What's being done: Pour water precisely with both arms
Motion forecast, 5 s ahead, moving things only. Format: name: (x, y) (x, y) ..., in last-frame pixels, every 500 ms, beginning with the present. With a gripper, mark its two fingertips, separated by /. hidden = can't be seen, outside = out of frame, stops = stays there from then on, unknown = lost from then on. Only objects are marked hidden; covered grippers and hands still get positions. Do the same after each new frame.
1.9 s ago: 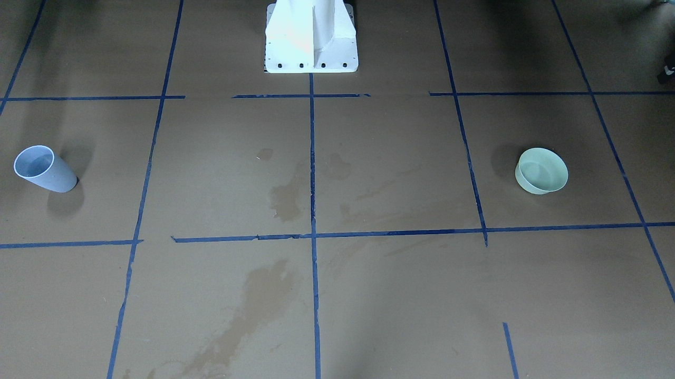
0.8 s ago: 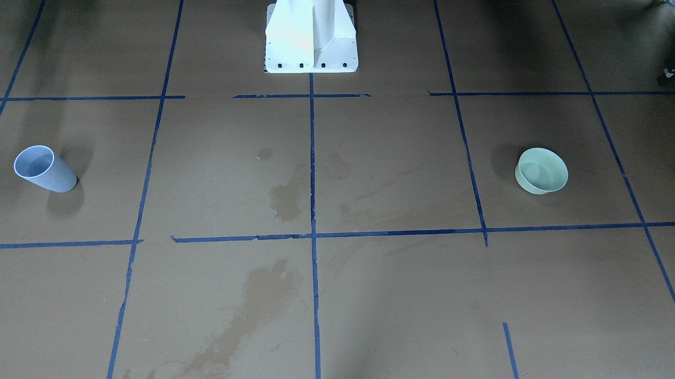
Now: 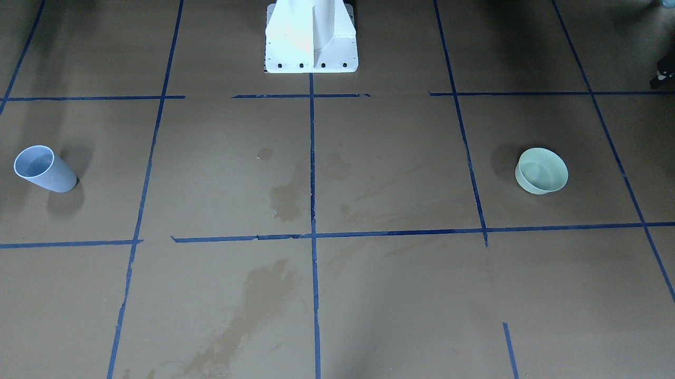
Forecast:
pale green bowl: (541, 171) (541, 171) (541, 171) (541, 171) (541, 171) (468, 162) (389, 153) (322, 146) (304, 147) (309, 153) (311, 156)
robot's left gripper: outside/(654, 86) (664, 104)/(627, 98) (607, 138)/(574, 136) (582, 157)/(551, 157) (563, 163)/(541, 163) (525, 174)/(524, 174) (421, 162)/(420, 162) (341, 144)/(340, 144) (324, 148)/(323, 148) (329, 152)/(328, 152) (339, 147)/(326, 146)

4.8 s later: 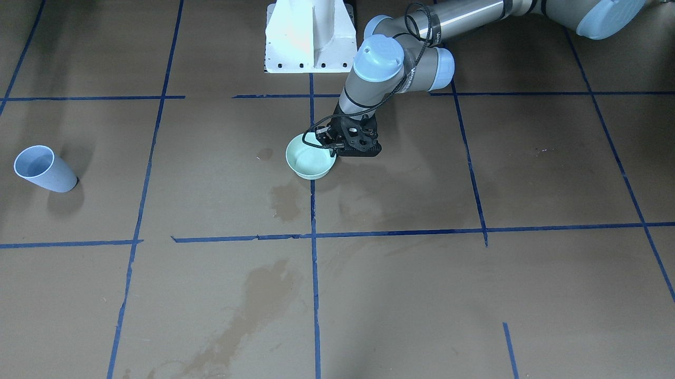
robot's left gripper: (334, 153)/(331, 153) (350, 139)/(323, 136) (394, 148)/(358, 146) (407, 154)/(371, 153) (403, 152)/(367, 150) (401, 151)/(365, 149) (403, 152)/(367, 150) (402, 150)/(366, 147) (402, 148)/(365, 144) stops
robot's right gripper: outside outside outside (37, 113)/outside (68, 123)/(27, 132) (64, 127)/(24, 133) (62, 137)/(20, 139) (60, 144)/(18, 144) (66, 156)/(24, 155) (72, 162)/(31, 161) (74, 165)/(33, 164)

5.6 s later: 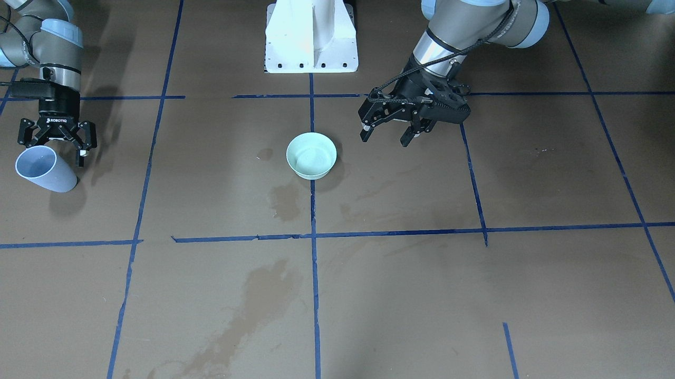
light blue cup: (45, 169) (45, 169) (45, 169) (45, 169) (45, 170) (45, 171) (57, 171) (106, 165) (154, 157) (196, 143) (226, 134)
robot's left gripper: (400, 143)/(364, 138) (402, 142)/(365, 137) (402, 142)/(366, 136) (403, 142)/(366, 137) (403, 141)/(366, 135) (402, 138)/(365, 132) (405, 137)/(368, 131) (407, 137)/(370, 131) (413, 138)/(377, 134) (428, 142)/(392, 138) (432, 143)/(396, 139)
robot's right gripper: (78, 166)/(38, 165) (73, 166)/(31, 165) (64, 169)/(22, 167) (62, 171)/(20, 169) (64, 173)/(22, 172) (61, 176)/(22, 174) (67, 179)/(30, 178) (111, 174)/(71, 176) (179, 160)/(141, 167) (223, 145)/(187, 152) (258, 132)/(223, 137)

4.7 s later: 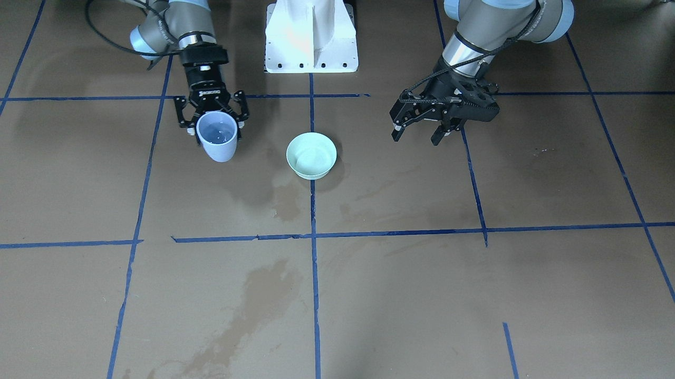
light blue cup: (217, 136) (235, 133) (253, 130) (265, 130) (263, 134) (261, 138) (262, 137) (263, 137) (233, 138) (199, 140) (164, 142)
robot's right gripper: (237, 139)/(201, 144) (272, 128)/(238, 131) (286, 128)/(255, 127) (280, 136)/(256, 132) (276, 140)/(257, 136) (275, 143)/(258, 138) (276, 142)/(260, 138) (282, 141)/(261, 138) (289, 138)/(257, 141) (264, 135)/(230, 144) (193, 142)/(160, 151)

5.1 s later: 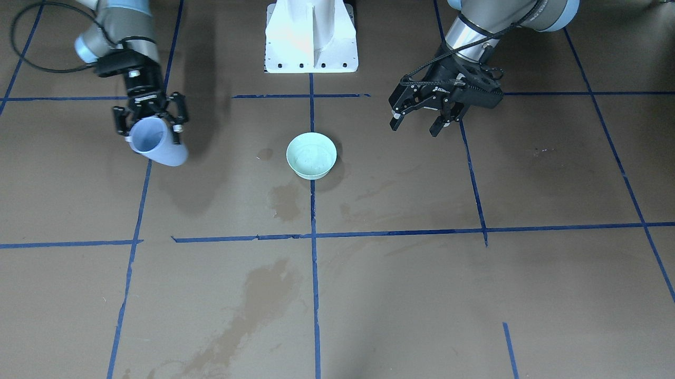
light blue cup: (158, 142) (113, 151) (68, 161) (35, 168) (32, 169) (31, 170) (31, 171) (33, 170) (31, 168) (36, 168) (37, 167)
robot's left gripper: (429, 134)/(393, 129) (431, 132)/(395, 126) (434, 129)/(398, 123) (435, 128)/(399, 123) (435, 129)/(399, 123) (435, 128)/(399, 122) (435, 128)/(399, 122) (435, 128)/(399, 122) (436, 128)/(400, 122) (437, 124)/(400, 118) (437, 122)/(400, 116)
robot's right gripper: (177, 143)/(143, 152) (84, 158)/(48, 160) (57, 171)/(21, 170) (51, 175)/(15, 173) (47, 177)/(11, 175) (45, 178)/(10, 175) (46, 178)/(12, 176) (46, 175)/(8, 173) (45, 169)/(8, 168) (53, 164)/(17, 164) (62, 159)/(26, 160)

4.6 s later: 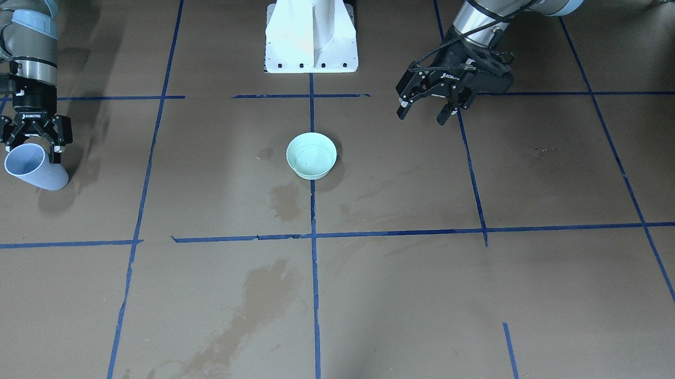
pale green bowl: (311, 156) (311, 156) (311, 156) (311, 156) (311, 156) (311, 156) (311, 156) (311, 156) (323, 154) (346, 150) (369, 147)
robot's left gripper: (437, 123)/(400, 118) (437, 122)/(400, 116) (437, 122)/(400, 116) (437, 122)/(400, 117) (431, 124)/(395, 120) (392, 129)/(355, 126) (363, 142)/(328, 143) (351, 144)/(320, 146) (338, 146)/(325, 147) (340, 150)/(339, 150) (388, 147)/(387, 147)
robot's right gripper: (55, 163)/(18, 163) (63, 158)/(26, 159) (61, 148)/(24, 150) (60, 132)/(22, 135) (62, 115)/(24, 120) (47, 110)/(6, 116) (22, 105)/outside outside outside outside outside

